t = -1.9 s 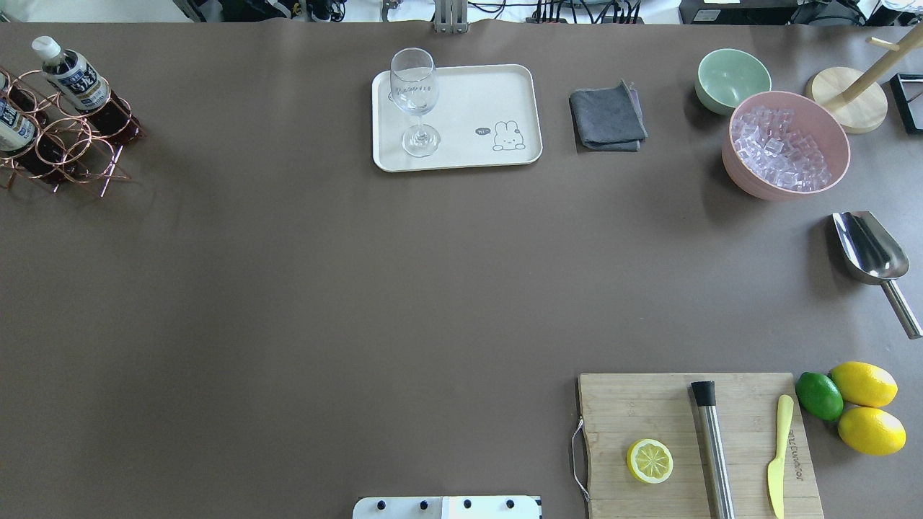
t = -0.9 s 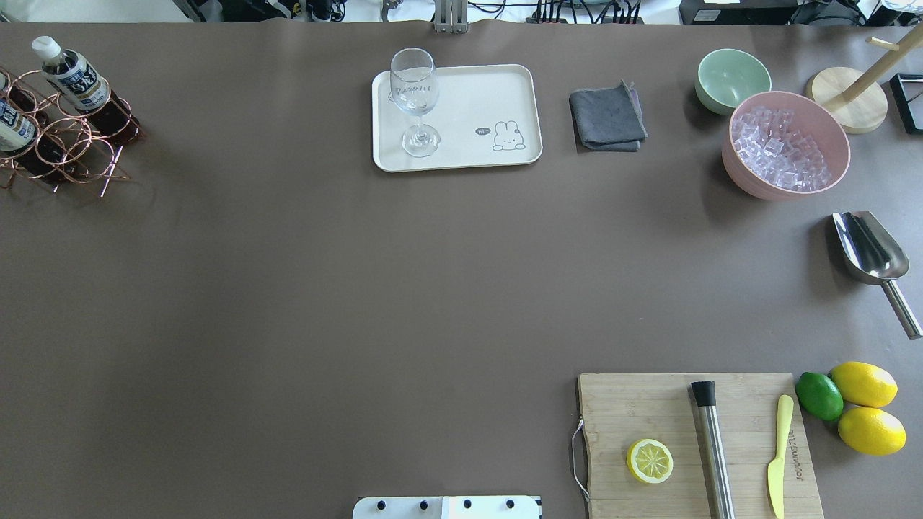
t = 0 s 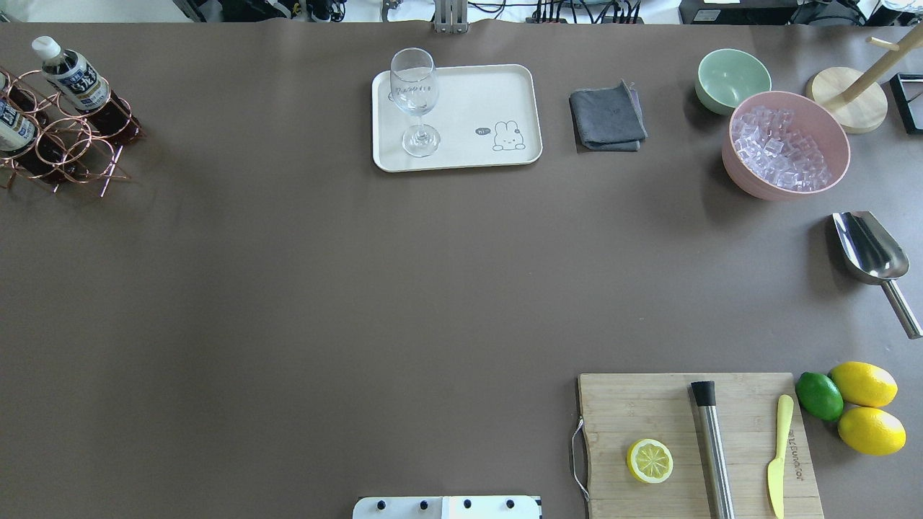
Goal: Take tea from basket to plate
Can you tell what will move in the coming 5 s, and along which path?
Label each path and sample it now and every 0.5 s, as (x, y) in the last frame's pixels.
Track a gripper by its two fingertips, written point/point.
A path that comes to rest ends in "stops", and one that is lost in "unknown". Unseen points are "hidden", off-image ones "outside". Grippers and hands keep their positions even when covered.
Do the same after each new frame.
copper wire basket: (36, 127) (36, 127) (36, 127) (36, 127) (36, 127) (36, 127) (36, 127) (36, 127) (37, 127) (43, 123) (76, 144)
tea bottle with white cap: (89, 92) (89, 92) (89, 92) (89, 92) (89, 92) (89, 92) (89, 92) (89, 92) (89, 92) (93, 84) (129, 92)
tea bottle with white cap: (17, 136) (17, 136) (17, 136) (17, 136) (17, 136) (17, 136) (17, 136) (17, 136) (17, 136) (20, 135) (53, 158)
tea bottle with white cap: (9, 94) (9, 94) (9, 94) (9, 94) (9, 94) (9, 94) (9, 94) (9, 94) (9, 94) (7, 95) (8, 116)

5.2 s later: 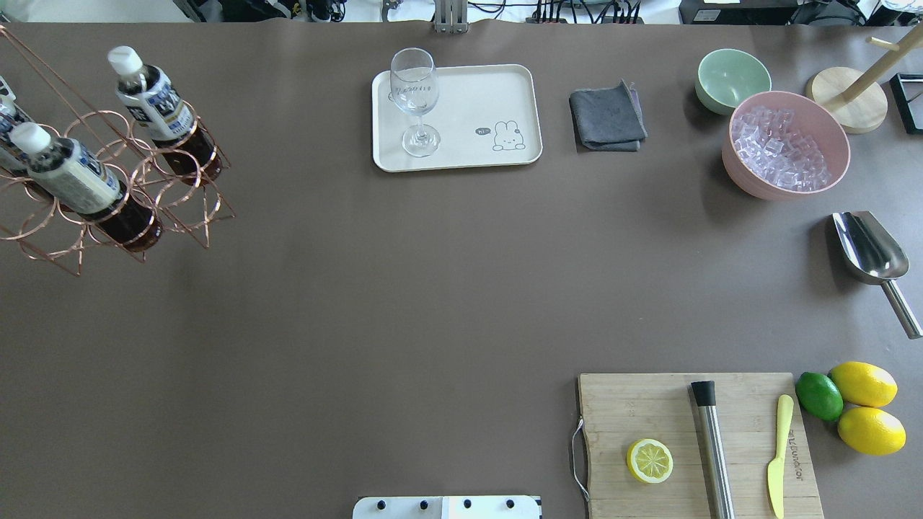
copper wire basket: (105, 177) (230, 256) (347, 304) (410, 326) (433, 334) (442, 332) (446, 334) (445, 334) (442, 332) (441, 329) (446, 325)
tea bottle with white cap: (167, 117) (301, 206) (414, 255) (473, 283) (493, 289) (499, 285) (505, 290) (503, 289) (500, 288) (499, 284) (502, 278)
tea bottle with white cap: (89, 189) (221, 274) (341, 324) (403, 348) (429, 355) (438, 354) (441, 358) (439, 358) (436, 357) (435, 354) (441, 349)
tea bottle with white cap: (12, 140) (150, 212) (278, 266) (348, 288) (367, 296) (370, 295) stops
robot's left gripper: outside (148, 182)/(152, 164) (298, 248)/(301, 231) (369, 281)/(371, 264) (420, 292)/(420, 274) (433, 291)/(432, 273) (426, 297)/(426, 279) (415, 297)/(415, 280) (402, 289)/(401, 272) (405, 288)/(404, 270) (421, 280)/(419, 263)

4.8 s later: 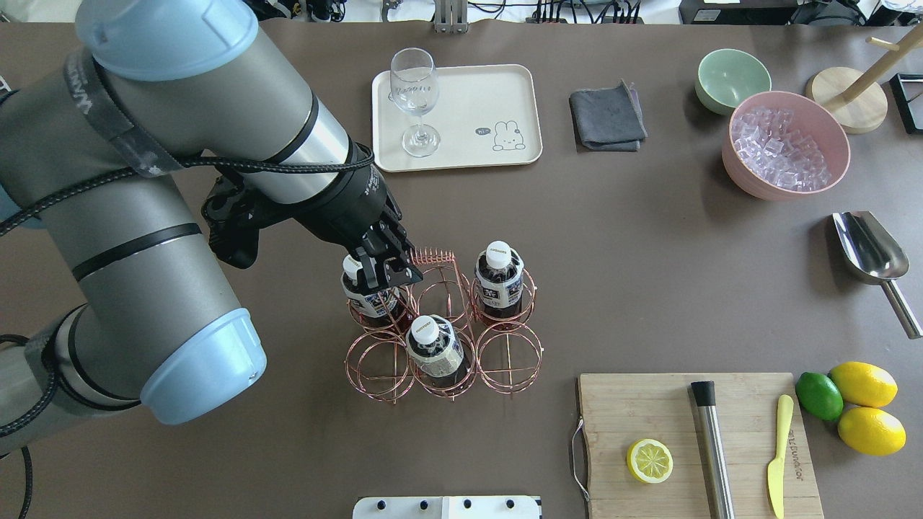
tea bottle with white cap: (437, 352) (448, 345) (449, 344) stops
robot's left gripper: (415, 283)/(414, 266) (434, 274)/(432, 257) (438, 271)/(436, 254) (438, 271)/(435, 254) (436, 271)/(433, 254) (434, 270)/(431, 254) (433, 270)/(431, 254) (432, 268)/(430, 252) (432, 268)/(429, 251) stops
robot's right gripper: outside (877, 152)/outside (772, 160)/(811, 146) (677, 170)/(708, 152) (552, 227)/(585, 203) (504, 266)/(543, 228) (503, 268)/(542, 222) (492, 273)/(532, 227) (483, 260)/(523, 216) (488, 241)/(510, 218) (490, 239)/(508, 219)

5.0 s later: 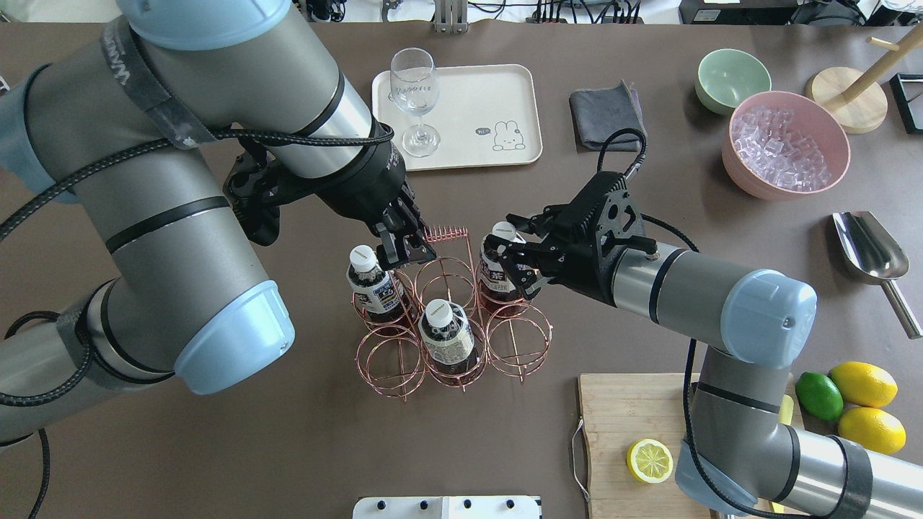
copper wire basket: (451, 314) (451, 313) (454, 307) (457, 301) (432, 285) (375, 213) (270, 142) (154, 154) (84, 159) (28, 156) (13, 110)
tea bottle with white cap: (502, 264) (502, 261) (508, 239) (518, 199) (541, 148) (566, 104) (570, 62) (550, 40) (532, 48) (514, 65) (502, 78)
tea bottle with white cap: (448, 337) (448, 336) (454, 327) (458, 319) (427, 310) (371, 234) (262, 161) (137, 169) (66, 180) (10, 187) (9, 150)
tea bottle with white cap: (375, 285) (375, 285) (375, 286) (376, 289) (356, 263) (289, 197) (175, 119) (86, 104) hidden hidden (1, 104)
robot's left gripper: (429, 262)/(427, 245) (429, 261)/(426, 244) (426, 255)/(423, 239) (422, 251)/(420, 234) (414, 235)/(411, 219) (354, 180)/(351, 164) (170, 50)/(168, 33) (48, 55)/(54, 38) outside outside outside
robot's right gripper: (489, 239)/(508, 219) (492, 235)/(507, 219) (502, 213)/(518, 197) (527, 157)/(544, 142) (557, 83)/(576, 70) (588, 33)/(608, 23) outside outside outside (514, 14)/(533, 9) (501, 35)/(520, 30)

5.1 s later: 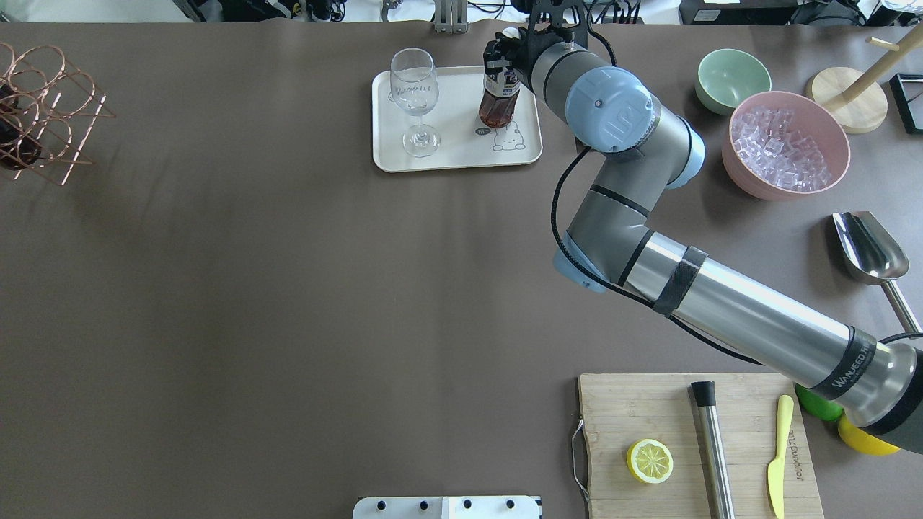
copper wire basket: (12, 101) (12, 81) (55, 84) (102, 89) (137, 93) stops
tea bottle with white cap: (10, 143) (11, 124) (46, 112) (83, 101) (111, 91) stops
tea bottle with white cap: (1, 104) hidden hidden hidden (99, 37) stops
robot's right gripper: (500, 38)/(519, 33) (498, 44)/(517, 39) (489, 46)/(531, 36) (504, 19)/(559, 6) (607, 15)/(656, 6) (701, 62)/(745, 56) (753, 116)/(796, 111) (817, 138)/(864, 131) (898, 154)/outside outside outside

